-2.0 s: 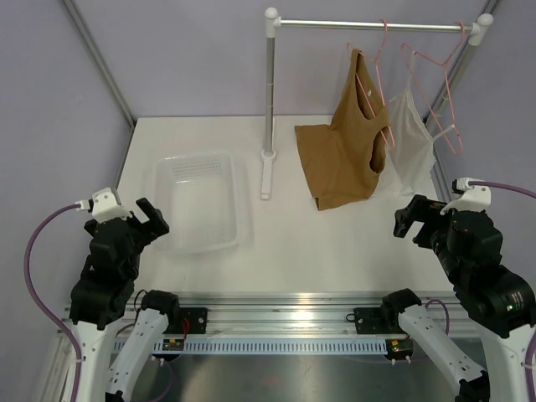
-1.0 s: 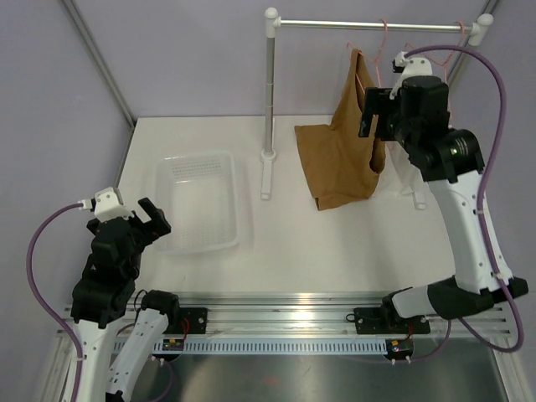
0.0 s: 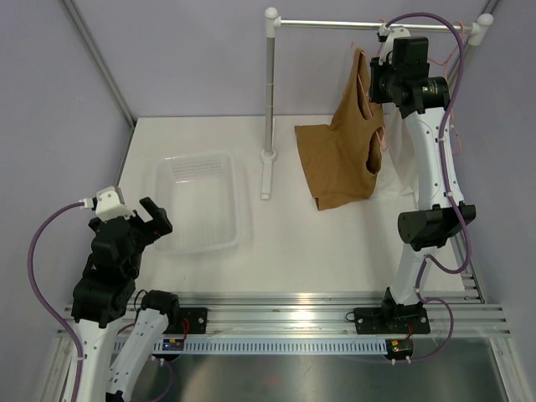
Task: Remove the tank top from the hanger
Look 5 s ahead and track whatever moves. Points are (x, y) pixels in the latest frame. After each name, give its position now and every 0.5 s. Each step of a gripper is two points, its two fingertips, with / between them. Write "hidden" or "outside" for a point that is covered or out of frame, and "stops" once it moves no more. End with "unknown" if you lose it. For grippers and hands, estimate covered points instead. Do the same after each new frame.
brown tank top: (344, 144) (344, 144) (347, 137) (353, 157) (353, 213) (348, 235) (348, 237) (348, 237) (347, 237) (341, 231) (325, 230)
pink wire hanger: (372, 81) (373, 80) (379, 70) (386, 105) (384, 184) (375, 213) (373, 218) (372, 218) (371, 218) (358, 219) (350, 206)
robot's left gripper: (131, 222)/(163, 209) (132, 222)/(164, 209) (133, 221)/(165, 208) (138, 217)/(170, 205) (245, 187)/(275, 193) (315, 175)/(343, 192) (324, 174)/(324, 174) (319, 177)/(334, 186) (330, 179)/(332, 181) (287, 164)/(288, 164) (276, 165)/(276, 165)
robot's right gripper: (371, 93)/(378, 92) (375, 88)/(376, 88) (380, 79)/(381, 79) (388, 106)/(388, 106) (388, 183)/(389, 183) (374, 215)/(375, 215) (369, 219)/(370, 218) (369, 219)/(369, 218) (366, 219)/(367, 219) (362, 224)/(362, 224) (357, 217)/(357, 217)

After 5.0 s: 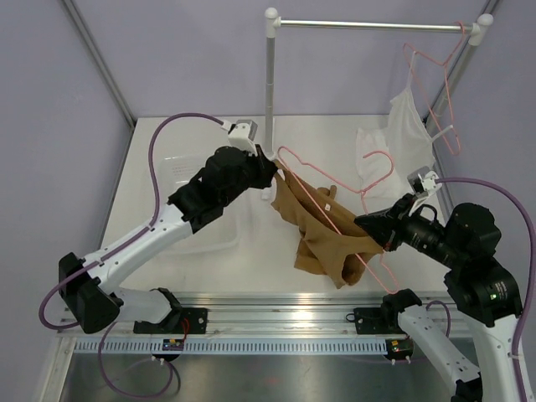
brown tank top: (325, 229) (322, 244) (320, 258) (319, 258) (318, 258) (318, 258) (318, 258) (324, 262) (296, 249) (248, 227) (199, 204)
pink wire hanger: (348, 209) (370, 169) (391, 130) (382, 107) (375, 78) stops
robot's left gripper: (276, 166)/(276, 166) (308, 233)/(309, 233) (281, 233)/(296, 242) (236, 211)/(267, 223) (204, 227)/(235, 239) (213, 226)/(243, 238) (265, 226)/(293, 240) (306, 247)/(327, 262) (302, 228)/(303, 229) (204, 151)/(205, 151) (187, 174)/(189, 174)
robot's right gripper: (357, 217)/(357, 217) (381, 165)/(382, 165) (388, 145)/(389, 145) (369, 109)/(370, 109) (370, 75)/(371, 75) (370, 89)/(374, 90) (377, 118)/(413, 122) (353, 184)/(380, 181) (358, 190)/(384, 182) (361, 191)/(388, 183) (362, 193)/(389, 184)

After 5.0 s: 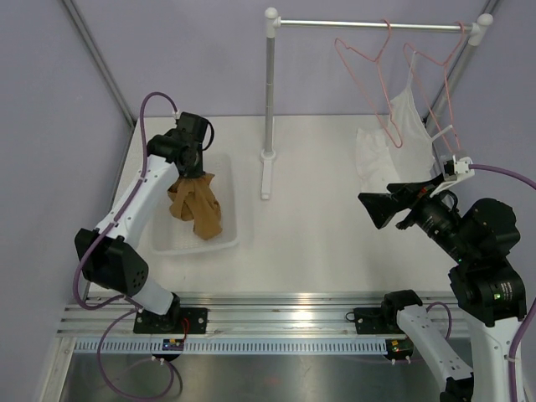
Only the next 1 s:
brown tank top: (196, 203) (201, 209) (204, 213)
robot's left gripper: (187, 174)/(191, 174) (144, 173)/(180, 166) (94, 218)/(133, 203)
robot's right gripper: (362, 193)/(389, 184) (374, 183)/(406, 182) (392, 193)/(428, 195)

